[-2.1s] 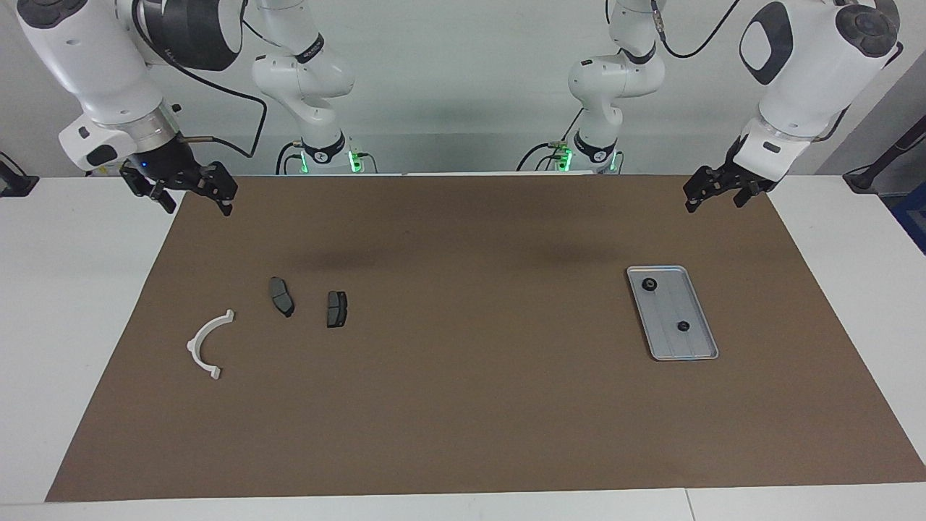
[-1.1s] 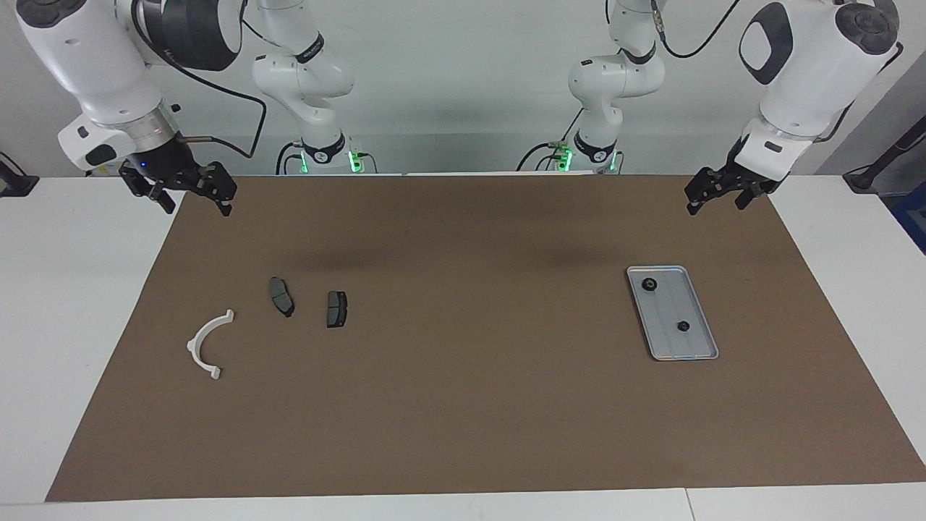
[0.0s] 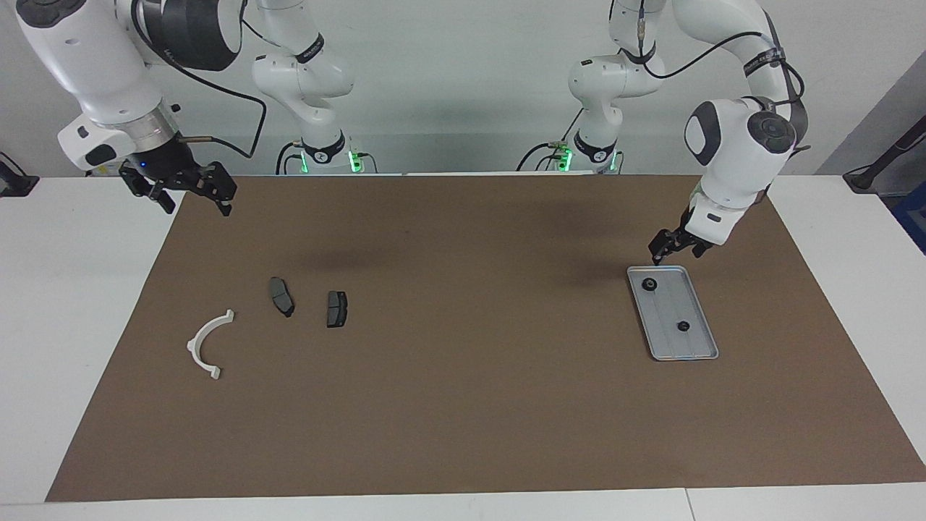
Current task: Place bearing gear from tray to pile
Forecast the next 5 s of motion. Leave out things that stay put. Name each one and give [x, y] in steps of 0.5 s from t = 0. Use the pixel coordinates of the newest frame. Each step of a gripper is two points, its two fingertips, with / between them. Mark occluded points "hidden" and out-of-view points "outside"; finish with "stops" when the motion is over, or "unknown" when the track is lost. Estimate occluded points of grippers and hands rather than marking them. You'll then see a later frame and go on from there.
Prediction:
larger black bearing gear: [650, 284] [650, 284] [650, 284] [650, 284] [650, 284] [650, 284] [650, 284] [650, 284] [601, 286] [548, 289] [494, 292]
robot's left gripper: [659, 263]/[696, 255] [650, 272]/[684, 264] [641, 284]/[674, 276] [640, 287]/[668, 280] [641, 288]/[665, 282] [640, 288]/[664, 282] [640, 288]/[661, 283] [644, 288]/[656, 285] [646, 295]/[658, 291] [574, 296]/[586, 291] [489, 296]/[501, 290]

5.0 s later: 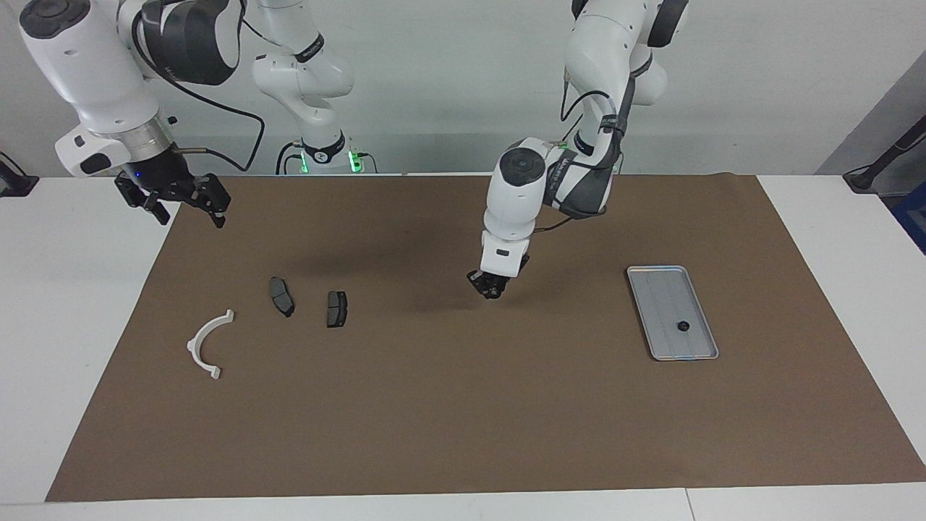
larger black bearing gear: [492, 292] [466, 301] [455, 301] stops
robot's left gripper: [487, 297]/[499, 290] [460, 307]/[472, 300] [448, 305]/[459, 299] [445, 305]/[456, 298] [444, 306]/[457, 297] [455, 311]/[484, 289] [522, 306]/[555, 286] [602, 296]/[638, 284] [649, 304]/[680, 300] [676, 307]/[705, 304] [677, 319]/[701, 315]
robot's right gripper: [167, 221]/[219, 224] [164, 222]/[215, 225] [165, 224]/[216, 227] [165, 227]/[216, 230] [166, 235]/[217, 238] [166, 240]/[217, 243] [189, 287]/[241, 289] [337, 302]/[384, 310] [419, 284]/[462, 292] [434, 288]/[474, 294] [433, 290]/[472, 294]

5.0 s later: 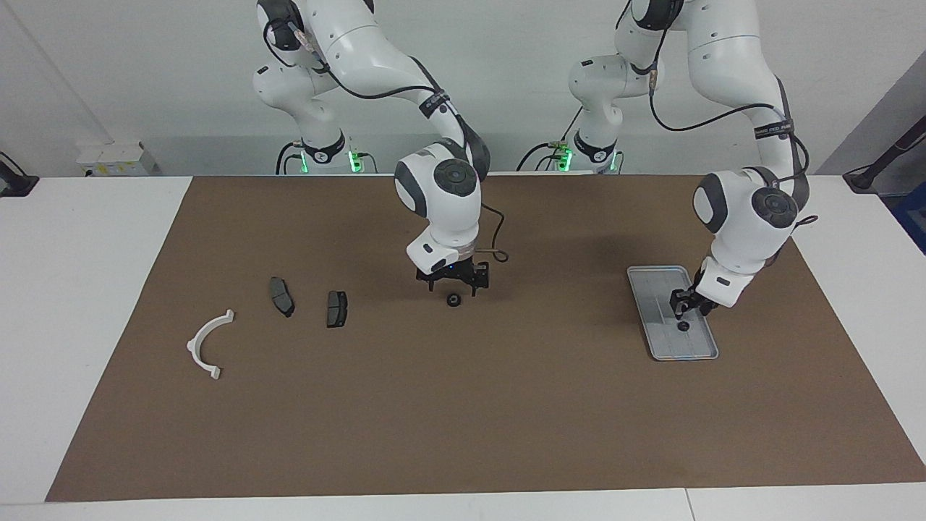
larger black bearing gear: [453, 300] [453, 300] [453, 300] [453, 300] [446, 302] [430, 308] [259, 341] [231, 353] [247, 353] [253, 356] [256, 356]
smaller black bearing gear: [683, 326] [683, 326] [683, 326] [683, 326] [683, 325] [682, 324] [580, 317] [510, 297] [481, 294] [478, 303] [480, 305]
robot's left gripper: [677, 320]/[700, 315] [674, 324]/[696, 319] [673, 327]/[696, 323] [673, 329]/[693, 325] [679, 329]/[689, 327] [678, 326]/[687, 324] [578, 319]/[587, 315] [502, 296]/[511, 292] [477, 296]/[485, 292] [473, 306]/[482, 302] [474, 309]/[482, 305]
robot's right gripper: [433, 290]/[471, 294] [436, 291]/[475, 294] [436, 296]/[474, 299] [437, 299]/[473, 301] [451, 302]/[465, 302] [413, 312]/[429, 313] [249, 343]/[268, 340] [228, 354]/[245, 351] [241, 355]/[257, 352] stops

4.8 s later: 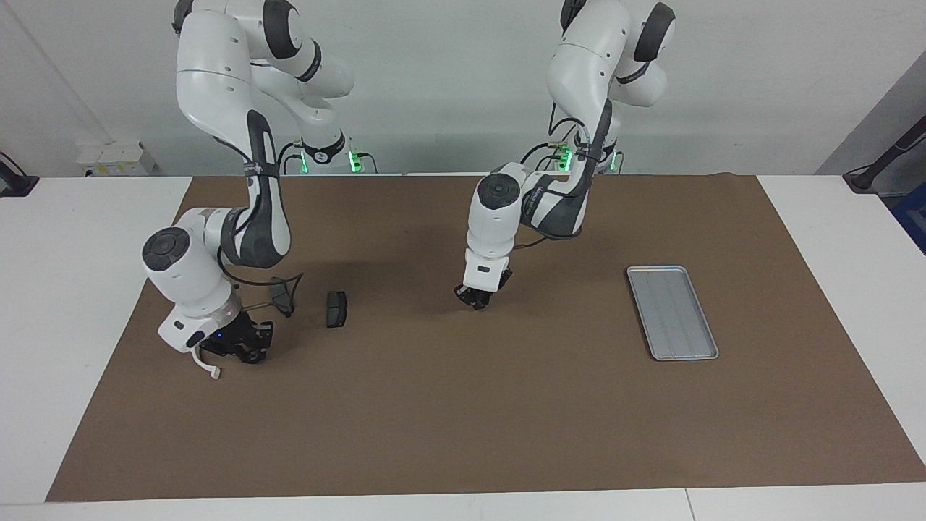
robot's left gripper: [474, 308]/[482, 304] [473, 310]/[483, 305] [479, 314]/[509, 294] [570, 274]/[604, 253] [665, 213]/[703, 196] [685, 183]/[725, 171] [692, 200]/[733, 190] [694, 202]/[736, 193] stops
robot's right gripper: [246, 359]/[262, 356] [242, 359]/[269, 354] [241, 350]/[284, 343] [300, 322]/[345, 321] [367, 292]/[413, 294] [329, 302]/[378, 304] [389, 284]/[435, 288] [447, 286]/[490, 287] [457, 297]/[497, 297] stops

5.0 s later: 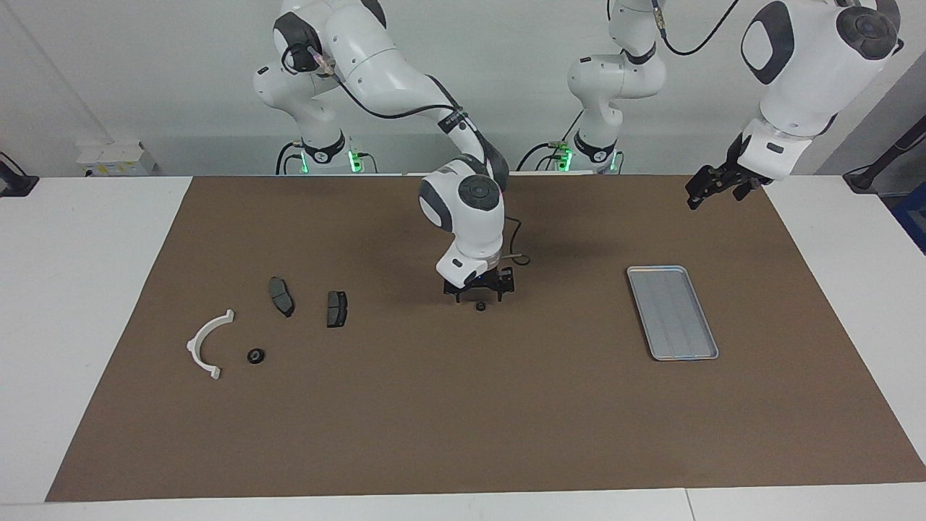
smaller black bearing gear: [480, 305] [480, 305] [480, 305] [480, 305] [475, 307] [419, 322] [310, 344] [281, 351] [287, 347] stops
robot's right gripper: [460, 301]/[498, 300] [461, 303]/[499, 302] [462, 304]/[497, 303] [467, 307]/[491, 306] [476, 307]/[486, 307] [417, 324]/[428, 323] [298, 346]/[311, 343] [272, 353]/[285, 350] [283, 347]/[295, 344] stops

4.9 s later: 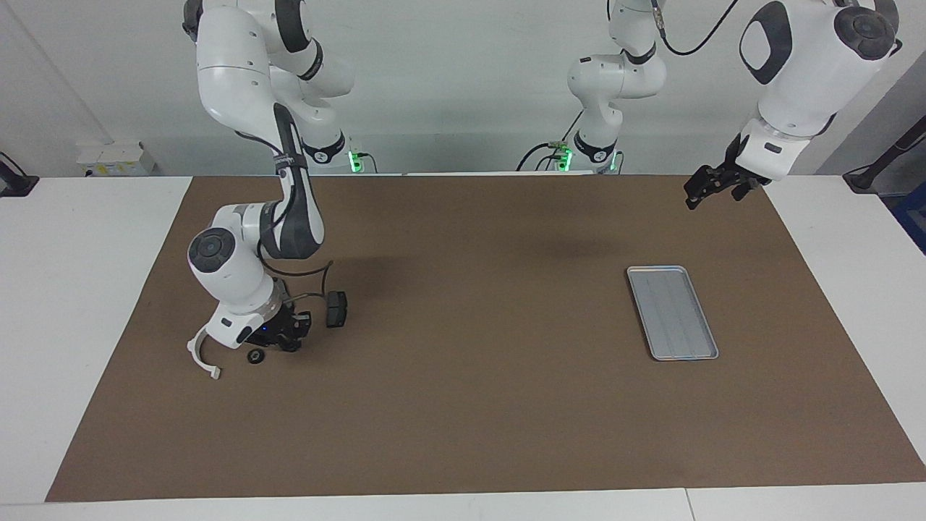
robot's right gripper: [286, 348]/[298, 345] [286, 348]/[297, 345] [267, 347]/[304, 339] [246, 328]/[290, 320] [226, 301]/[274, 293] [211, 232]/[265, 226] [205, 208]/[260, 203] [194, 198]/[250, 194] stops

